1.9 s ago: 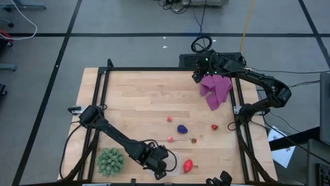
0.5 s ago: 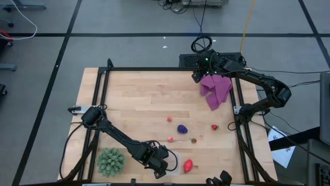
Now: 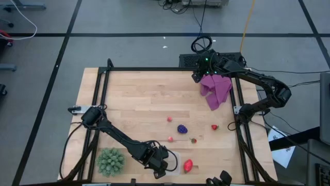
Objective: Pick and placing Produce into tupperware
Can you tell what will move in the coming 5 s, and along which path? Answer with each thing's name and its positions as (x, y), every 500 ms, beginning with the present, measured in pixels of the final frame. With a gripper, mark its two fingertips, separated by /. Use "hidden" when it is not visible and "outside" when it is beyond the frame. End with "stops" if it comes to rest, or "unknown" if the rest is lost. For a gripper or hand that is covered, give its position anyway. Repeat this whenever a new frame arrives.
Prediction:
robot's left gripper: (159, 157)/(163, 166) (159, 157)/(163, 166) (159, 157)/(163, 167) (159, 158)/(163, 167) (160, 159)/(164, 168) (160, 160)/(164, 169) (160, 158)/(164, 169) (160, 158)/(165, 169) (163, 157)/(165, 168) (147, 118)/(149, 128) (129, 87)/(133, 95)
robot's right gripper: (194, 71)/(198, 68) (194, 71)/(198, 68) (194, 71)/(197, 68) (194, 71)/(198, 68) (194, 72)/(198, 68) (194, 72)/(198, 68) (194, 72)/(198, 68) (194, 72)/(198, 68) (194, 72)/(198, 68) (189, 75)/(192, 71) (183, 82)/(185, 77)

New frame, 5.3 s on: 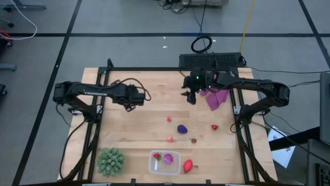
robot's left gripper: (121, 91)/(125, 99) (117, 105)/(122, 112) (121, 107)/(126, 114) stops
robot's right gripper: (181, 94)/(182, 88) (183, 118)/(183, 112) (185, 121)/(185, 115) (185, 125)/(186, 119) (185, 126)/(186, 120) (182, 129)/(183, 122) (181, 133)/(182, 126) (180, 133)/(181, 126) (179, 132)/(180, 126) (179, 132)/(180, 126) (177, 130)/(177, 123)

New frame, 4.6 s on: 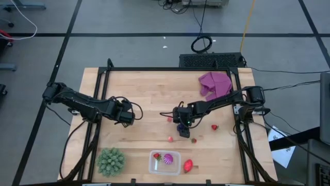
dark blue toy grapes: (181, 128) (177, 127) (173, 139) (167, 153) (164, 159) (166, 162) (168, 163) hidden hidden (170, 165) (170, 166)
robot's right gripper: (179, 132)/(180, 126) (175, 131)/(175, 124) (173, 144)/(170, 136) (166, 159)/(163, 150) (161, 162)/(160, 154) (164, 164)/(163, 156) (168, 171)/(168, 162) stops

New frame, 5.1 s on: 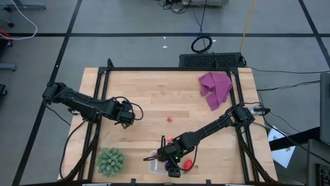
purple striped toy produce: hidden (168, 160) hidden hidden hidden (168, 159) (167, 157) (166, 153) stops
robot's left gripper: (121, 109)/(126, 116) (121, 108)/(126, 116) (121, 108)/(126, 116) (121, 108)/(126, 116) (121, 109)/(126, 116) (121, 109)/(126, 116) (121, 107)/(126, 115) (122, 106)/(126, 114) (122, 106)/(126, 113) (133, 104)/(136, 112) (121, 95)/(126, 102)
robot's right gripper: (169, 172)/(168, 164) (169, 173)/(168, 165) (168, 172)/(167, 164) (168, 169)/(168, 161) (168, 169)/(169, 162) (168, 171)/(168, 161) (166, 169)/(166, 159) (165, 157)/(165, 148) (165, 145)/(165, 134) (171, 124)/(172, 115) (170, 118)/(171, 109)

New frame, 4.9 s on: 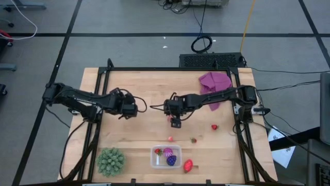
small pink toy fruit: (170, 119) (170, 119) hidden hidden hidden hidden hidden hidden hidden hidden (173, 138)
robot's left gripper: (124, 96)/(128, 104) (117, 92)/(122, 99) stops
robot's right gripper: (171, 119)/(172, 110) (170, 118)/(170, 109) (169, 123)/(170, 114) (170, 123)/(170, 115) (170, 122)/(170, 116) (168, 121)/(168, 116) (170, 122)/(170, 116) (169, 121)/(170, 117) (170, 120)/(170, 118) (170, 121)/(170, 118) (171, 133)/(171, 130)

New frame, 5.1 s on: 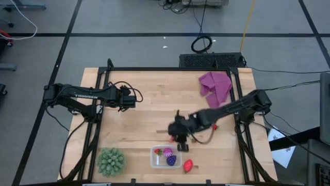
small pink toy fruit: (173, 138) (174, 156) (172, 154) (174, 152) stops
robot's left gripper: (116, 91)/(121, 97) (116, 91)/(121, 97) (116, 91)/(121, 97) (116, 91)/(121, 97) (116, 91)/(121, 97) (119, 93)/(124, 100) (143, 110)/(144, 119) (151, 124)/(153, 131) (161, 129)/(164, 136) (165, 128)/(168, 136) (166, 132)/(169, 139)
robot's right gripper: (173, 140)/(172, 137) (174, 156)/(174, 153) (175, 155)/(175, 151) (175, 154)/(175, 149) (170, 156)/(169, 150) (171, 134)/(170, 128) (171, 102)/(171, 96) (178, 85)/(179, 78) (174, 88)/(175, 81) (177, 85)/(178, 78) (178, 84)/(179, 76)

